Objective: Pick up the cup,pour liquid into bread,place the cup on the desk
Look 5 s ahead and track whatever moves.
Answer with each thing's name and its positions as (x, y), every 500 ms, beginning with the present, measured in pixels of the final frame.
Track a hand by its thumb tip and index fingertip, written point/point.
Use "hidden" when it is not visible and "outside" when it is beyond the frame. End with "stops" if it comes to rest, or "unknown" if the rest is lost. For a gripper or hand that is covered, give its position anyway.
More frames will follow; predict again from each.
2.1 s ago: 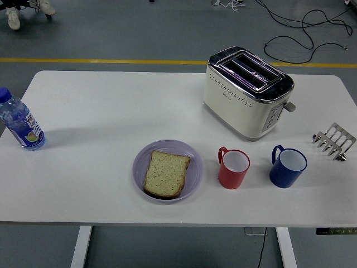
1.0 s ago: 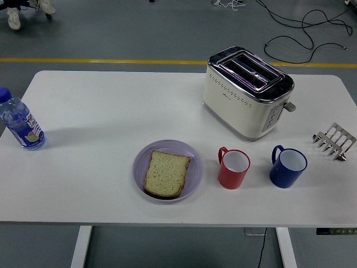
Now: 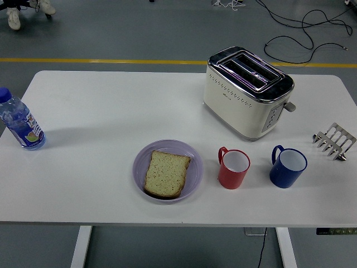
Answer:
five-fingered robot hand: outside outside outside (316, 166)/(351, 147) (293, 178)/(332, 155) (285, 178)/(319, 153) (279, 175)/(311, 150) (276, 171)/(306, 149) (272, 171)/(300, 151) (270, 168)/(296, 152) (272, 166)/(295, 151)

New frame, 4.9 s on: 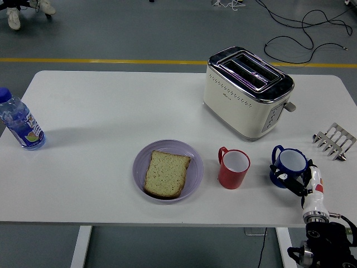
blue mug: (288, 167) (292, 165) (295, 160) (301, 149) (295, 134) (265, 117) (219, 114) (185, 128) (180, 128) (180, 117) (177, 120)
five-fingered robot hand: (271, 166)/(295, 151) (277, 163)/(298, 153) (282, 157)/(303, 149) (286, 147)/(310, 136) (278, 134)/(304, 120) (247, 127)/(270, 101) (206, 133)/(217, 98) (181, 145)/(177, 112) (180, 143)/(166, 116) (181, 130)/(165, 106) (176, 133)/(163, 107)

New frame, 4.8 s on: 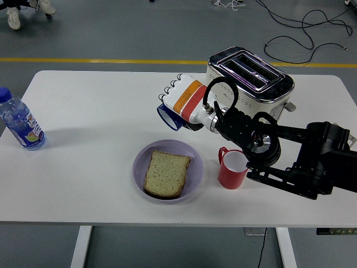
blue mug: (178, 112) (176, 132) (200, 94) (282, 61) (308, 92) (311, 121) (300, 141) (297, 152) (296, 159) (296, 163) (295, 166)
five-fingered robot hand: (178, 123)/(162, 100) (173, 148)/(163, 117) (188, 113)/(202, 73) (264, 64)/(293, 42) (291, 94)/(319, 75) (296, 123)/(321, 107) (284, 143)/(308, 127) (281, 154)/(305, 140) (281, 160)/(303, 147) (281, 164)/(304, 150) (280, 167)/(303, 154)

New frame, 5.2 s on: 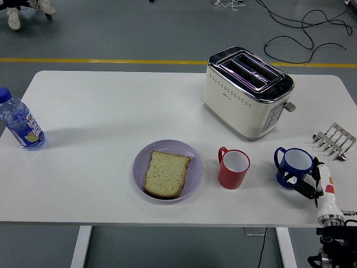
five-fingered robot hand: (279, 169)/(302, 155) (278, 170)/(302, 155) (278, 169)/(302, 154) (277, 171)/(301, 148) (277, 174)/(305, 148) (276, 175)/(303, 142) (276, 165)/(304, 131) (292, 146)/(327, 111) (333, 119)/(351, 84) outside outside

